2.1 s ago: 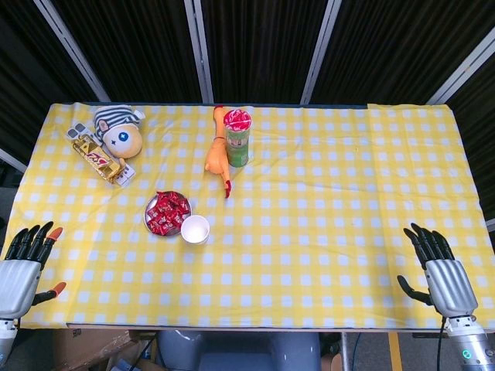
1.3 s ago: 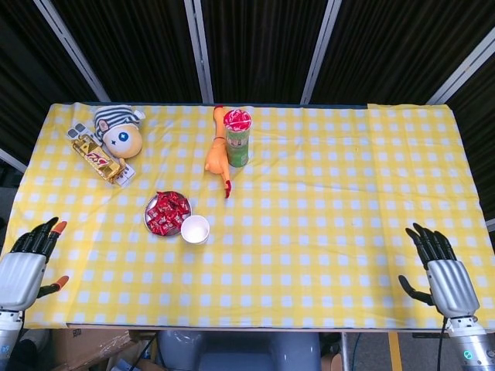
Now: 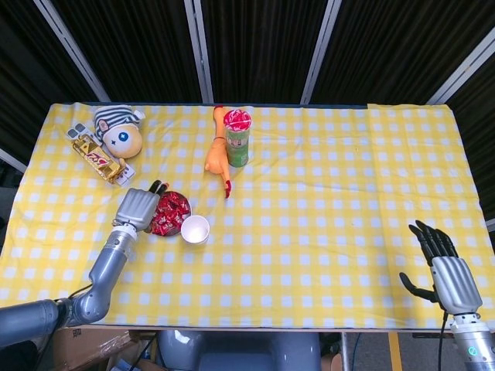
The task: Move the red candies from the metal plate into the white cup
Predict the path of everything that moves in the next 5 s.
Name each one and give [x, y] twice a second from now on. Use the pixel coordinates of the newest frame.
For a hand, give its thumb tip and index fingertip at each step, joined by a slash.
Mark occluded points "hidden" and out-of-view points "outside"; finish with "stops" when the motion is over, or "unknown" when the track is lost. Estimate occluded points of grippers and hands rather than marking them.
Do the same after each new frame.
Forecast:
red wrapped candy: [162, 206] [162, 206] hidden hidden [168, 204] [163, 203] [178, 215] [194, 227] [199, 231] stops
left robot hand: [153, 230]/[168, 185] [156, 233]/[168, 196] [157, 233]/[168, 200] [160, 225]/[171, 201] [161, 215]/[171, 196] [157, 210]/[165, 191] [173, 224]/[182, 204] [187, 236]/[199, 212] [181, 233]/[192, 201] [168, 229]/[181, 194] [161, 231]/[177, 197]

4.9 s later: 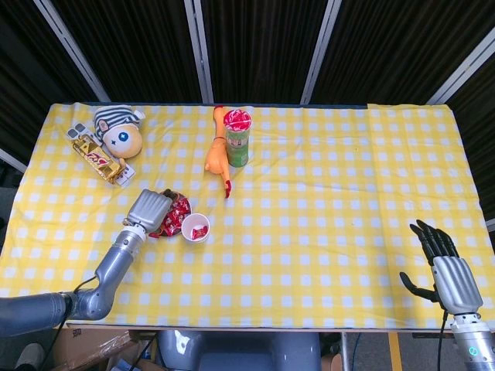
red wrapped candy: [179, 205] [177, 210] hidden hidden [169, 206] [181, 213] [192, 222] stops
left robot hand: [160, 231]/[176, 196] [164, 227]/[183, 203] [166, 221]/[179, 208] [163, 217]/[175, 203] [162, 211]/[173, 196] [176, 215]/[188, 199] [188, 224]/[201, 207] [191, 230]/[206, 209] [192, 227]/[206, 204] [178, 222]/[193, 190] [136, 224]/[148, 191]

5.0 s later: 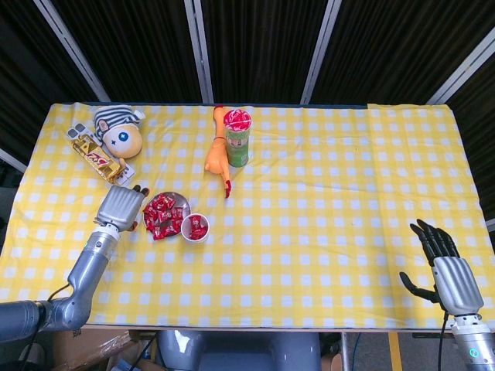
red wrapped candy: [166, 201] [166, 201] [167, 201] [171, 201] [172, 201] [172, 201] [172, 202] [174, 207] hidden hidden [170, 205]
left robot hand: [136, 224]/[148, 191] [136, 223]/[145, 198] [146, 227]/[156, 204] [153, 228]/[164, 204] [149, 226]/[161, 191] [153, 226]/[164, 189] [160, 225]/[174, 193] [162, 225]/[175, 199] [164, 220]/[174, 205] [162, 215]/[171, 198] [162, 210]/[171, 191]

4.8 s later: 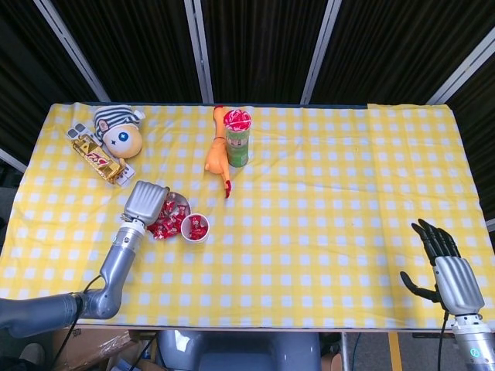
red wrapped candy: [168, 206] [174, 202] [191, 215] [200, 223] stops
left robot hand: [161, 211]/[169, 192] [165, 208]/[174, 188] [183, 220]/[194, 200] [191, 229]/[203, 207] [189, 225]/[200, 199] [160, 227]/[176, 192] [152, 236]/[166, 202] [155, 235]/[167, 202] [155, 233]/[168, 200] [157, 232]/[169, 202] [159, 229]/[170, 205]

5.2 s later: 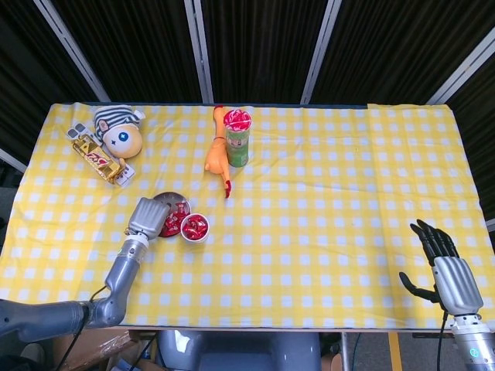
red wrapped candy: hidden hidden [163, 208] [177, 209] [195, 224] stops
left robot hand: [160, 227]/[171, 206] [158, 222]/[168, 203] [158, 216]/[168, 198] [172, 217]/[182, 198] [190, 230]/[202, 210] [185, 227]/[196, 202] [160, 227]/[170, 198] [153, 231]/[162, 202] [157, 231]/[168, 205] [162, 227]/[173, 207] [162, 222]/[172, 202]

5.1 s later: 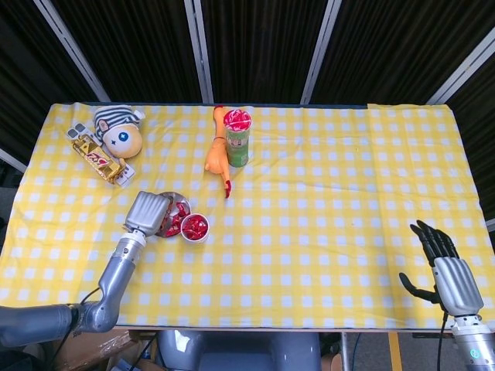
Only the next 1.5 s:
red wrapped candy: [166, 216] [183, 216] [193, 227] [198, 229]
left robot hand: [162, 221]/[172, 201] [179, 225]/[190, 204] [189, 232]/[202, 213] [192, 233]/[206, 211]

